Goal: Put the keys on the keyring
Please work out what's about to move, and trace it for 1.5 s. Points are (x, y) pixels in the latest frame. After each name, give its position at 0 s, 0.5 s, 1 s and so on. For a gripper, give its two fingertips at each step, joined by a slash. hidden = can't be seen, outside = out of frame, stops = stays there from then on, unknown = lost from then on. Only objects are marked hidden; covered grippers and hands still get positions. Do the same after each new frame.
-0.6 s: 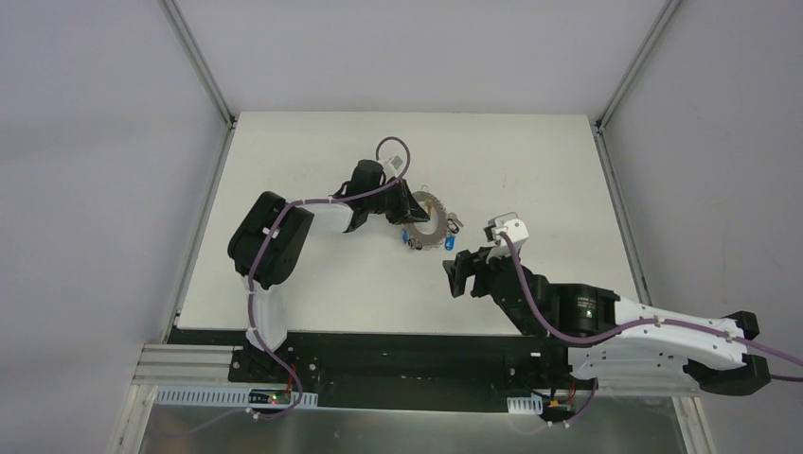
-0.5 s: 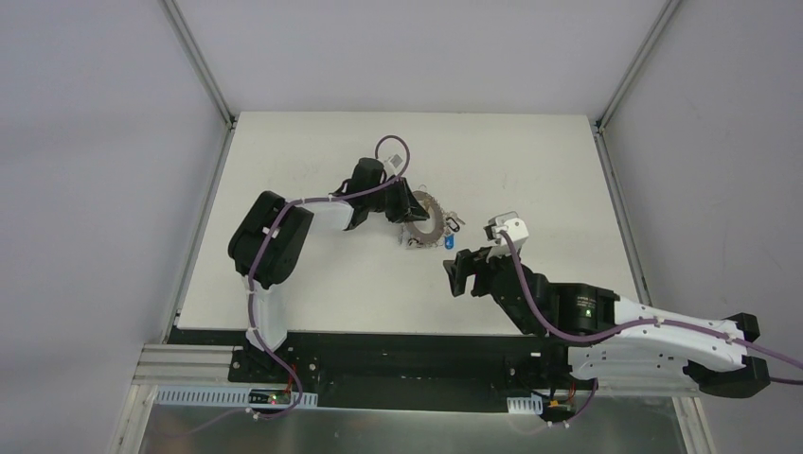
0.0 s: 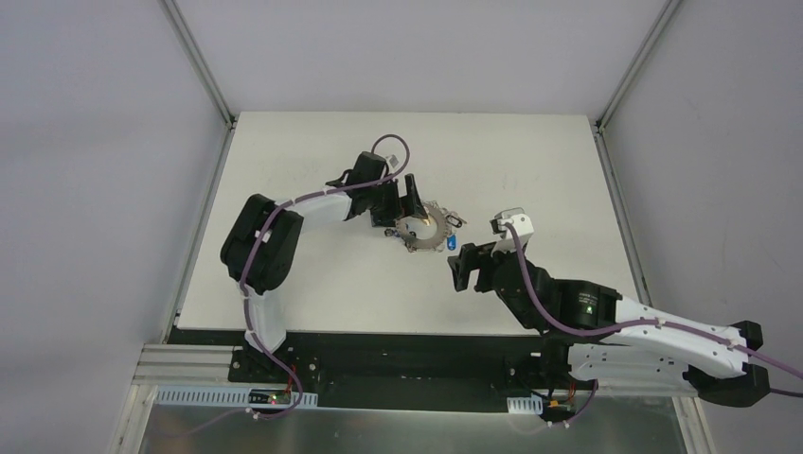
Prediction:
robot's left gripper: (401, 223)/(428, 216) (362, 196)/(396, 196) (316, 204)/(354, 208) (290, 218)/(331, 224)
robot's right gripper: (451, 256)/(485, 247) (452, 243)/(493, 239) (444, 216)/(487, 216) (441, 198)/(485, 202)

